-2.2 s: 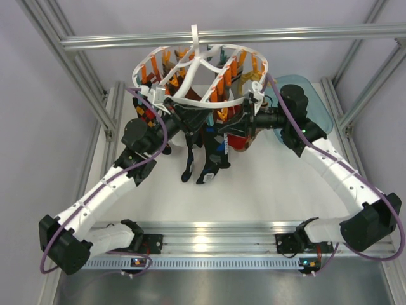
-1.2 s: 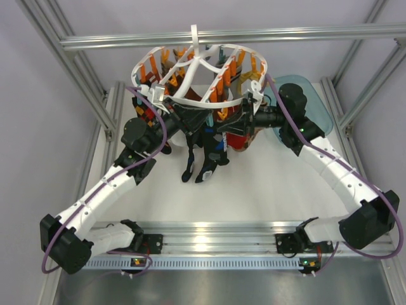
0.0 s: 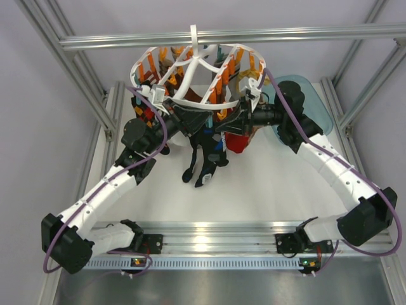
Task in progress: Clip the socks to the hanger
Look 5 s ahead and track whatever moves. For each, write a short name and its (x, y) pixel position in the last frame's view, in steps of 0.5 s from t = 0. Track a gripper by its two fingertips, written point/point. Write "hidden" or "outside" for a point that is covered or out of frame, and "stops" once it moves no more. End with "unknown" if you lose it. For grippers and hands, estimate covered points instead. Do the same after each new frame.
robot's left gripper: (210, 110)/(212, 112) (211, 109)/(214, 111) (213, 109)/(215, 110) (213, 109)/(215, 110) (213, 109)/(215, 111) (212, 110)/(215, 111) (211, 110)/(213, 112) (211, 110)/(214, 113) (211, 110)/(216, 114) (202, 108)/(214, 115) (193, 121)/(207, 128)
robot's right gripper: (216, 127)/(216, 126) (216, 127)/(216, 126) (216, 127)/(216, 127) (216, 127)/(216, 127) (216, 126)/(216, 126) (218, 125)/(217, 124) (219, 125)/(219, 124) (220, 124)/(220, 123) (220, 121)/(221, 120) stops

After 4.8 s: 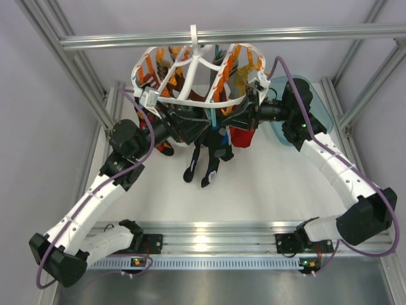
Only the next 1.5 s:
black sock with blue and grey patches: (218, 150) (218, 147) (217, 140) (217, 141)
robot's left gripper: (196, 113)/(209, 120) (182, 132)/(199, 141) (143, 135)/(165, 143) (119, 154)/(144, 154)
robot's right gripper: (221, 121)/(221, 120) (226, 131)/(228, 122) (238, 156)/(247, 134) (258, 156)/(277, 144)

